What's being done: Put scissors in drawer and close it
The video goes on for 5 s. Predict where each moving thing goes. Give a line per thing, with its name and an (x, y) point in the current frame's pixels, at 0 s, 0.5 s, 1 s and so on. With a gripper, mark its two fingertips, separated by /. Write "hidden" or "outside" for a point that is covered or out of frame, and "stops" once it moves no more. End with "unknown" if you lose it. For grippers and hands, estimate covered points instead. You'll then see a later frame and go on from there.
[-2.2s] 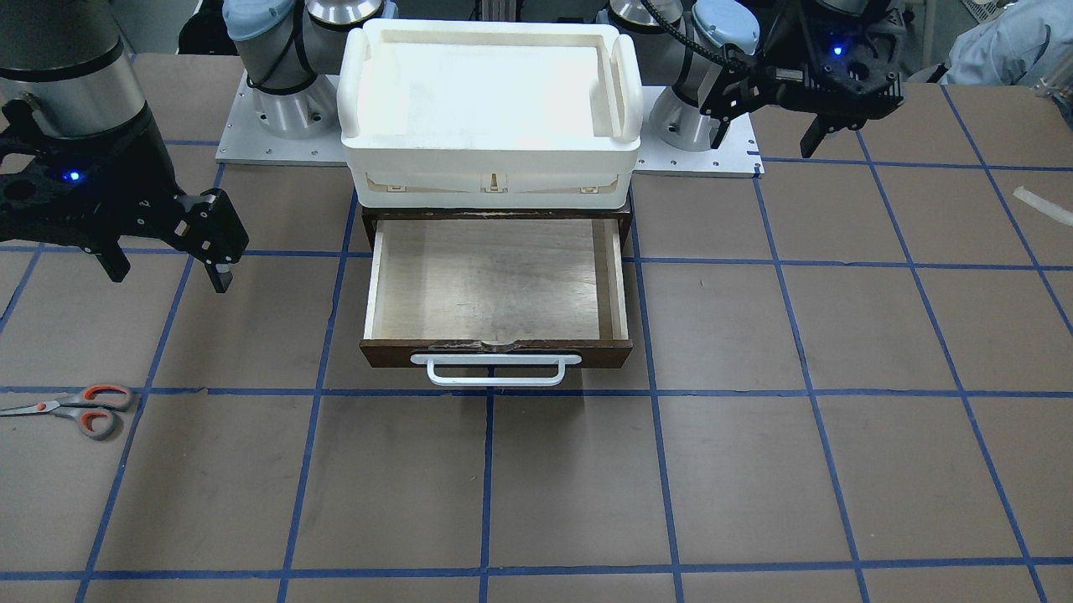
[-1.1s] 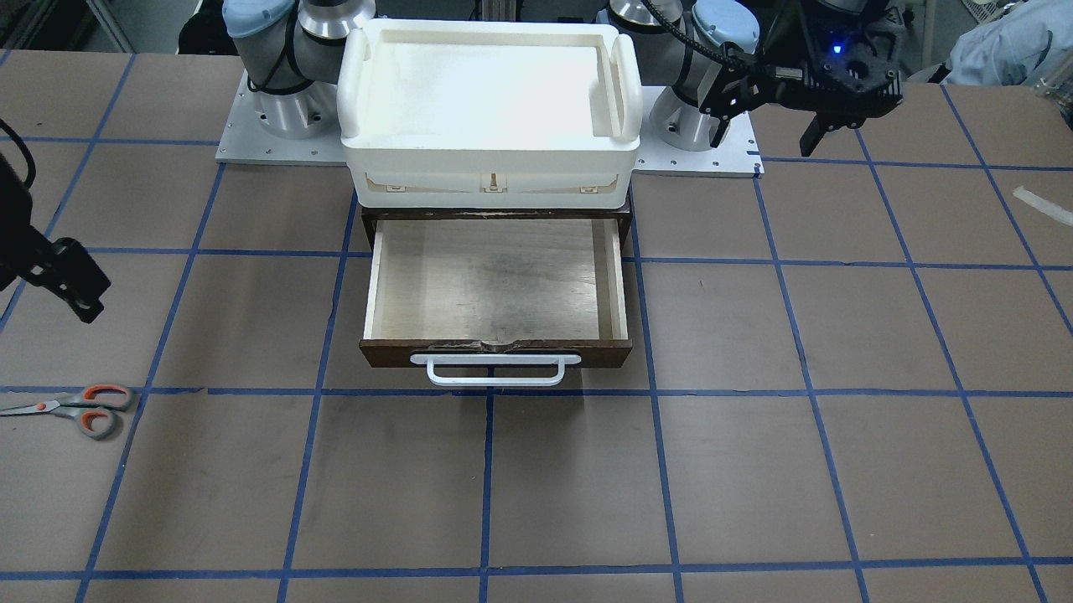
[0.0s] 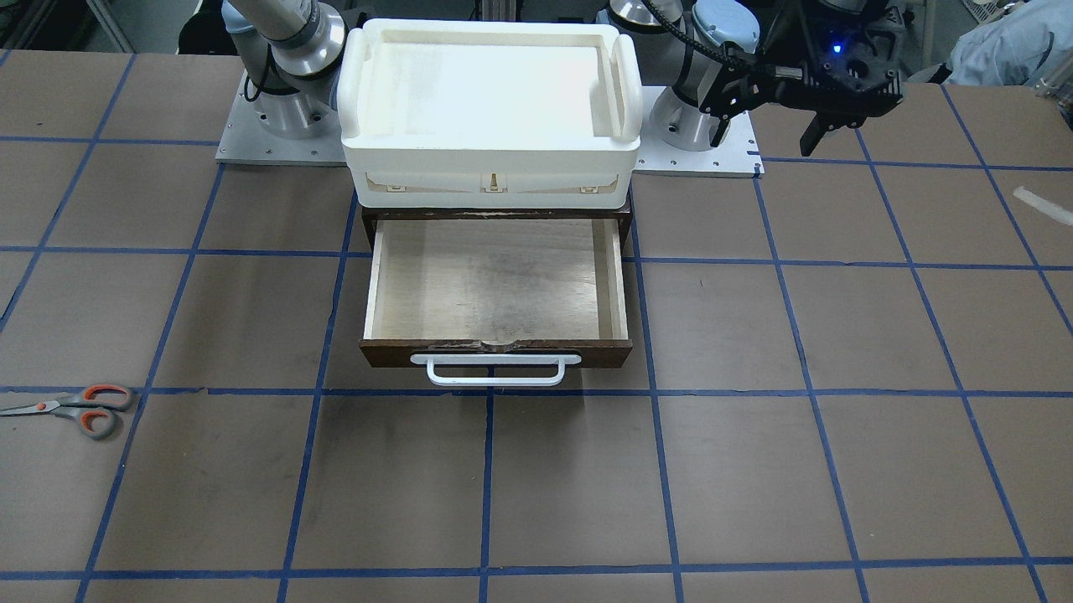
orange and grey scissors: (64, 409) (64, 409) (64, 409) (64, 409) (67, 406) (70, 403) (61, 400) (48, 398) (74, 384) (159, 361) (276, 338)
robot's right gripper: outside (4, 428)/(23, 367) (40, 431)/(62, 373) (59, 427)/(83, 373) (63, 424)/(83, 373) (69, 414)/(80, 387) (64, 412)/(73, 391) (22, 409)/(33, 387) (37, 402)/(47, 378) (157, 382)/(162, 358) (294, 352)/(296, 328)

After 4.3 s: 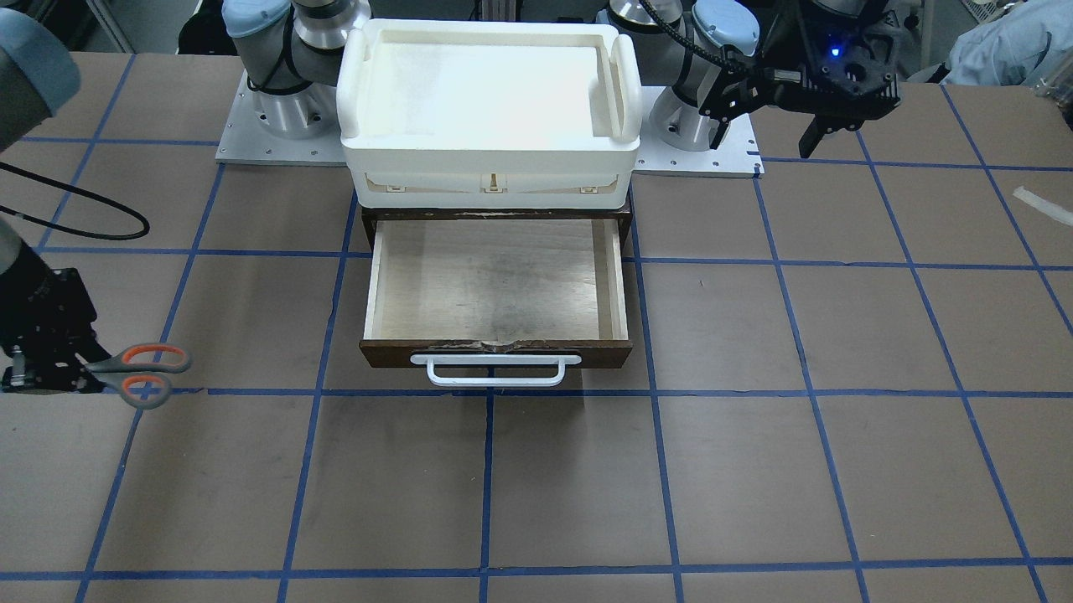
orange and grey scissors: (111, 370) (228, 348) (345, 325) (462, 303) (478, 296) (483, 294) (484, 296) (485, 298) (485, 303) stops
robot's right gripper: (93, 388)/(101, 363) (238, 366)/(241, 342) (369, 331)/(370, 308) (464, 309)/(464, 287) (483, 304)/(482, 283) (487, 296)/(487, 275) (485, 293)/(484, 272) (486, 304)/(485, 284) (487, 311)/(486, 290) (487, 313)/(486, 291) (487, 319)/(485, 275)

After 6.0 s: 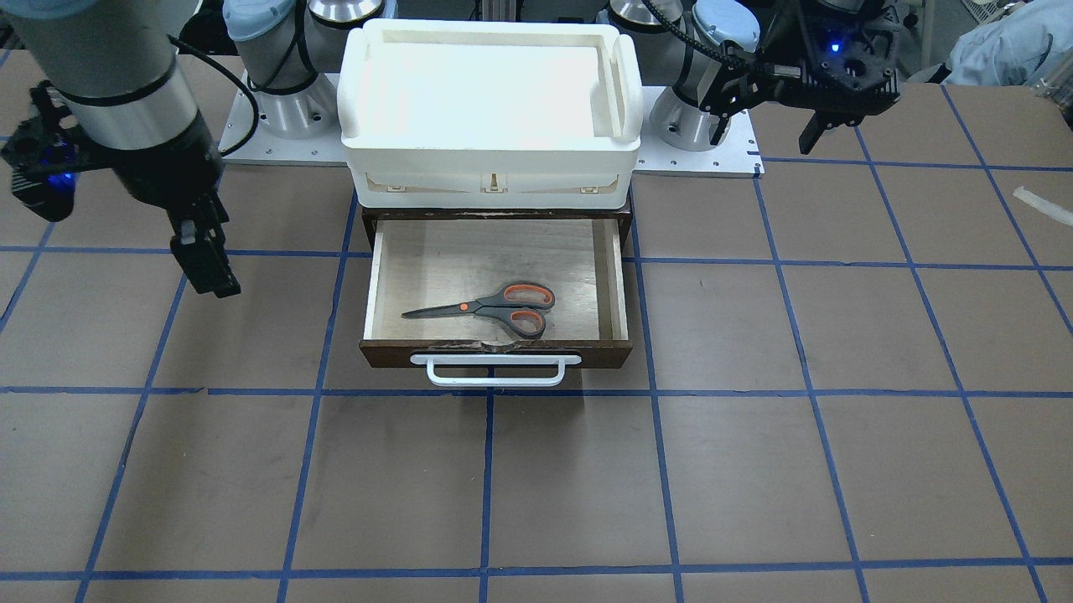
robot's left gripper: (801, 143)/(717, 136) (801, 143)/(717, 136) (801, 143)/(717, 136) (801, 143)/(717, 136) (804, 143)/(719, 137) (806, 179)/(721, 178) (741, 303)/(657, 305) (610, 394)/(531, 401) (559, 409)/(488, 419) (547, 399)/(480, 409) (549, 378)/(483, 387)
robot's right gripper: (236, 291)/(226, 225) (207, 224)/(160, 172) (246, 203)/(173, 165) (253, 209)/(165, 187) (262, 207)/(173, 189) (275, 200)/(183, 194) (274, 190)/(181, 187) (274, 183)/(179, 184) (279, 183)/(185, 185) stops

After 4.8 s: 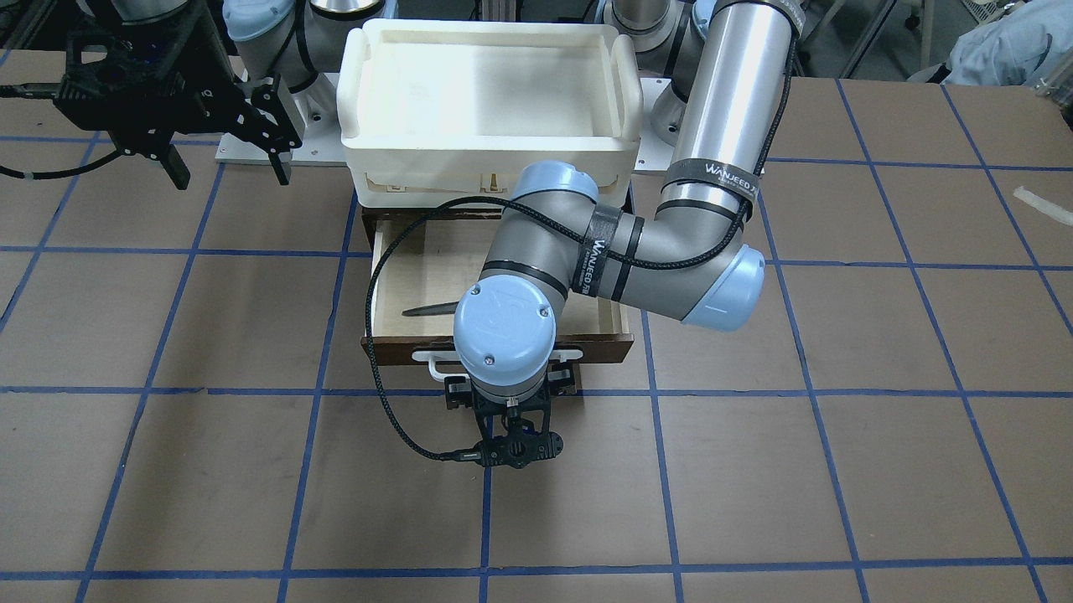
orange and grey scissors: (486, 310) (487, 298) (490, 283) (493, 265) hidden hidden hidden hidden hidden hidden hidden
wooden drawer with white handle: (498, 291) (499, 276) (500, 260) (501, 244) (500, 234) (500, 224) (498, 215) stops
robot's left gripper: (548, 386)/(482, 395) (544, 362)/(477, 371) (548, 335)/(480, 345) (550, 312)/(484, 324) (550, 296)/(486, 308) (546, 279)/(483, 290) (540, 265)/(479, 276) (536, 254)/(474, 264) (530, 274)/(467, 284) (537, 300)/(467, 307) (588, 218)/(508, 226)

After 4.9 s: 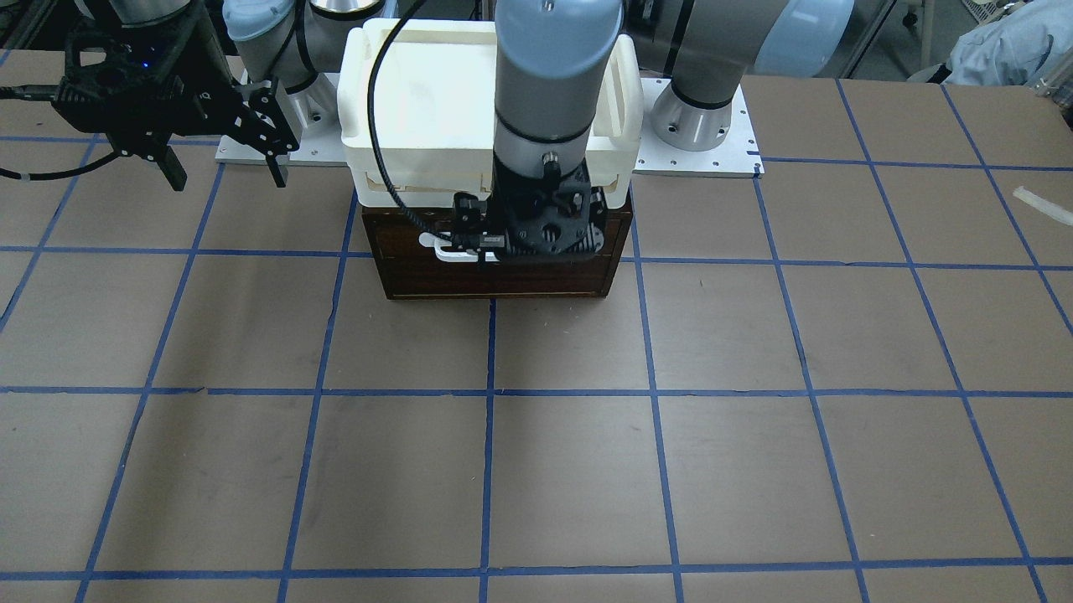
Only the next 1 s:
robot's left gripper: (565, 252)/(487, 259) (637, 173)/(558, 184) (733, 166)/(648, 169)

